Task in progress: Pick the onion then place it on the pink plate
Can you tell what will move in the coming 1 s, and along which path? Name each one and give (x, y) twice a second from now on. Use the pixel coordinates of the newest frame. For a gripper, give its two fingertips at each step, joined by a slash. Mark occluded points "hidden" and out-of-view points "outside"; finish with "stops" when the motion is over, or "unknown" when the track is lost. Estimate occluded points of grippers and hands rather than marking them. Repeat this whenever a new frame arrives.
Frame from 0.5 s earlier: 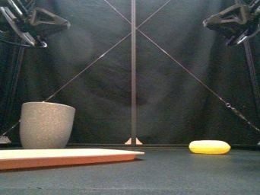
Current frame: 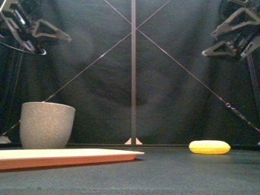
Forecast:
left gripper: (70, 39)/(69, 41) (72, 44)/(71, 46) (72, 44)/(71, 46)
right gripper: (212, 35)/(203, 53) (258, 93)/(253, 100) outside

